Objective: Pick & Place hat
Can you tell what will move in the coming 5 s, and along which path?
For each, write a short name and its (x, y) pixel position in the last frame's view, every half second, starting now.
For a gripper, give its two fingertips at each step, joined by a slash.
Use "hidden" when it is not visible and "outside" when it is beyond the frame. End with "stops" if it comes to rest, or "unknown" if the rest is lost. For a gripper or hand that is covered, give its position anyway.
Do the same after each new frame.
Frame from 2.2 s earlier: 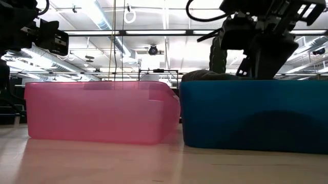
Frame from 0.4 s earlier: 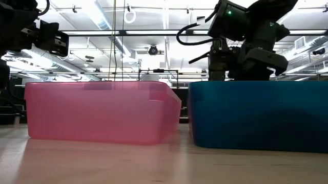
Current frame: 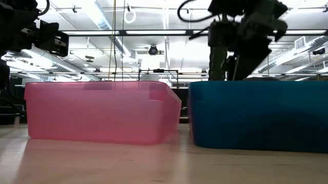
robot's left gripper: (54, 26)/(33, 17) (54, 26)/(33, 17) (54, 26)/(33, 17) (54, 26)/(33, 17) (54, 25)/(33, 16) (54, 26)/(34, 15) (77, 33)/(67, 25) outside outside outside outside
robot's right gripper: (234, 87)/(227, 93) (198, 57)/(195, 64) (230, 22)/(222, 32) (270, 1)/(257, 13) (278, 15)/(265, 24) (278, 50)/(264, 52) stops

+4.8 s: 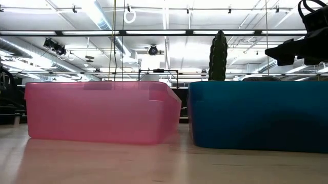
dark baseball cap: hidden hidden hidden hidden hidden hidden (41, 25) (122, 42) (125, 89) (115, 119) (115, 122)
robot's left gripper: outside outside outside outside outside outside outside (115, 21)/(115, 21) (121, 71)/(121, 71) (121, 93)/(119, 92) (111, 84)/(99, 83)

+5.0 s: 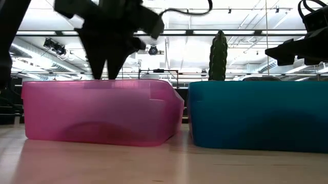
dark blue baseball cap: hidden hidden hidden hidden hidden hidden hidden hidden (122, 78) (126, 68) (131, 52)
robot's left gripper: (111, 84)/(99, 83) (131, 47)/(125, 43) (131, 59)/(127, 56) (125, 79)/(123, 77) (122, 97)/(120, 97) (120, 105)/(118, 106) (109, 107)/(109, 107) (106, 98)/(106, 98) (115, 76)/(115, 76) (123, 57)/(123, 57) (131, 35)/(131, 35)

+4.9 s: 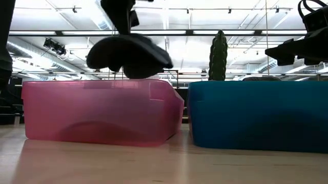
dark baseball cap: (115, 122) (115, 122) (113, 123) (112, 124) (104, 125) stops
dark blue baseball cap: (130, 55) (136, 38) (130, 70) (123, 102) (115, 109) (113, 108) stops
pink plastic bin: (102, 113) (102, 113) (103, 113) (103, 113) (97, 113) stops
robot's left gripper: (127, 41)/(127, 41) (133, 23)/(133, 23) (125, 79)/(125, 79) (124, 103)/(123, 102) (120, 102)/(112, 101) (120, 92)/(113, 89) (124, 88)/(120, 83) (124, 19)/outside (103, 12)/outside (112, 57)/(98, 45) (105, 56)/(94, 46)

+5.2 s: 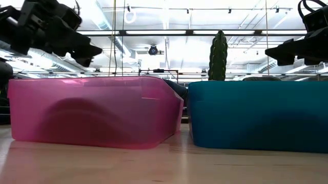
robot's left gripper: (100, 48)/(89, 39) (88, 42)/(76, 33) (87, 46)/(75, 37) (86, 45)/(74, 37) (86, 41)/(74, 33) stops

